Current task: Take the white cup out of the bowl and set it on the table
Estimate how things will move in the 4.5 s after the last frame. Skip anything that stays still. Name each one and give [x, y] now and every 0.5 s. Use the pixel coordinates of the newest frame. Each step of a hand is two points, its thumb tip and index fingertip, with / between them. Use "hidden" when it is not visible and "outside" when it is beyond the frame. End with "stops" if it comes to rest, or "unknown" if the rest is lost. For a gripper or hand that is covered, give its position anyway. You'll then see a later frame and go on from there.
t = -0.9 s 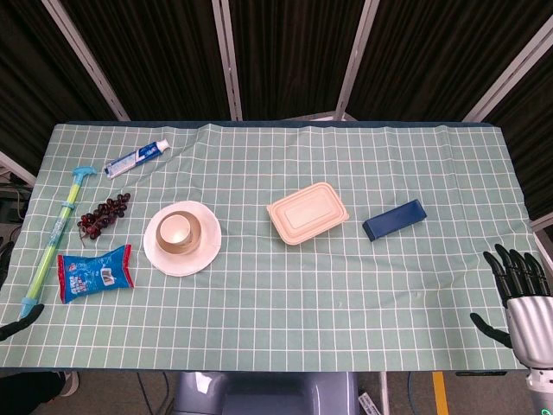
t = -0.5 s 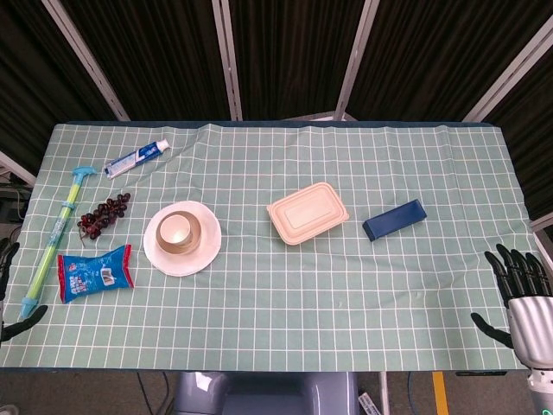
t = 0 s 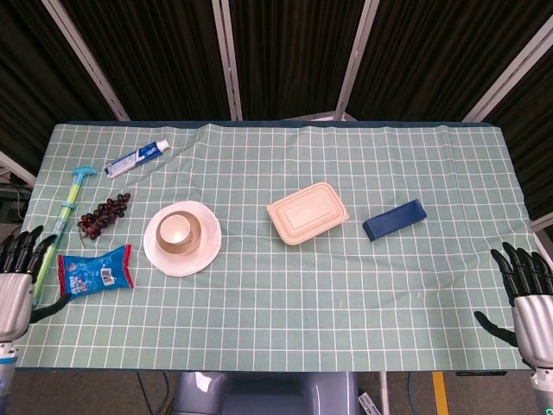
white cup: [175, 230] [175, 230] [175, 230] [175, 230] [175, 230] [189, 241] [205, 286] [205, 316] [203, 313] [203, 312]
left robot hand: [70, 294]/[56, 235] [124, 264]/[120, 235] [157, 248]/[157, 234] [170, 244]/[170, 237] [171, 244]/[172, 241] [179, 257]/[181, 254] [191, 299]/[193, 297] [192, 327]/[194, 324] [190, 326]/[211, 298] [152, 307]/[164, 257]
right robot hand: [475, 312]/[492, 250] [477, 311]/[495, 249] [479, 310]/[498, 247] [481, 310]/[501, 246] [481, 310]/[501, 246] [480, 311]/[500, 248] [483, 310]/[506, 247] [485, 310]/[509, 246] [484, 310]/[508, 246] [480, 310]/[501, 246]

